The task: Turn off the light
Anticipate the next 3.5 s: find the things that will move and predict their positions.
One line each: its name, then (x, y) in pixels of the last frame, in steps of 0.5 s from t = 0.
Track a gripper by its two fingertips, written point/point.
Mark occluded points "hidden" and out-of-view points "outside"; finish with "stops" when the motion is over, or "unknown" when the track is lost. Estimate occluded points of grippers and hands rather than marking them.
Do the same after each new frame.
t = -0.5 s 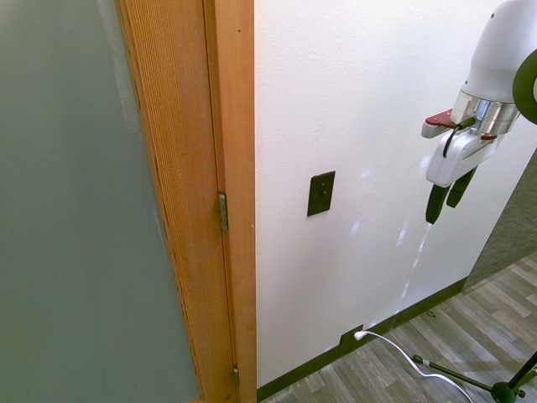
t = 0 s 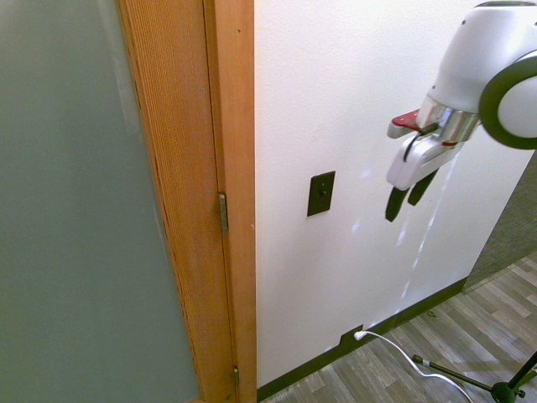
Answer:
robot gripper: (389, 221)/(412, 205) (360, 211)/(384, 200) (331, 202)/(356, 194) (320, 197)/(338, 192) (321, 194)/(326, 192) (322, 208)/(326, 207) (323, 209)/(326, 207) (331, 217)/(334, 215)

